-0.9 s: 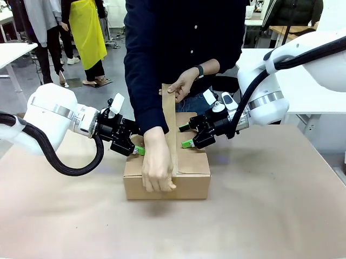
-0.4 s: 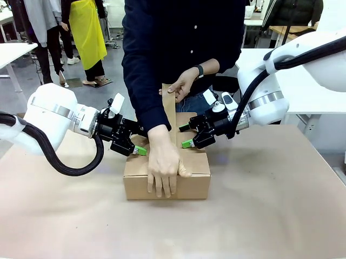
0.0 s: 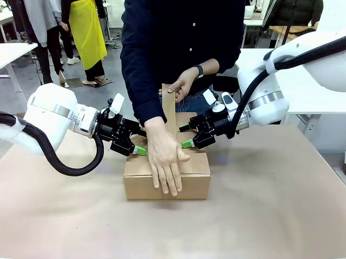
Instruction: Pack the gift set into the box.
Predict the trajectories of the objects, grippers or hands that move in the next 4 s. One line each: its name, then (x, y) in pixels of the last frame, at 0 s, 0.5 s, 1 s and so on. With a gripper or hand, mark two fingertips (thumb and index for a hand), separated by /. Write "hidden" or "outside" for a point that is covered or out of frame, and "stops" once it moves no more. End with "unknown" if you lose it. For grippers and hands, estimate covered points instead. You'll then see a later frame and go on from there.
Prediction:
brown packing tape strip: (169, 141) (169, 142) (168, 143) (168, 144) (168, 147) (168, 149) stops
hand on the left: (189, 158)/(180, 190) (183, 134)/(176, 164) (180, 117)/(174, 145) (177, 103)/(173, 128) (176, 98)/(173, 119) (172, 97)/(173, 113) (170, 107)/(166, 117) outside outside
hand on the right: (168, 91)/(159, 93) (169, 92)/(159, 93) (169, 94)/(161, 96) (170, 98)/(164, 99) (171, 107)/(166, 105) (171, 106)/(175, 113) (182, 111)/(185, 118) (188, 116)/(192, 124) (192, 120)/(197, 128)
robot's left gripper: (147, 153)/(151, 136) (147, 153)/(151, 136) (147, 153)/(151, 136) (147, 153)/(151, 136) (147, 153)/(151, 136) (147, 153)/(151, 136) (147, 153)/(151, 136) (147, 153)/(151, 136) (97, 121)/(101, 101)
robot's right gripper: (180, 131)/(182, 145) (180, 131)/(182, 145) (180, 131)/(182, 145) (180, 131)/(182, 145) (180, 131)/(182, 145) (180, 131)/(182, 145) (180, 131)/(182, 145) (180, 131)/(182, 145) (230, 104)/(229, 117)

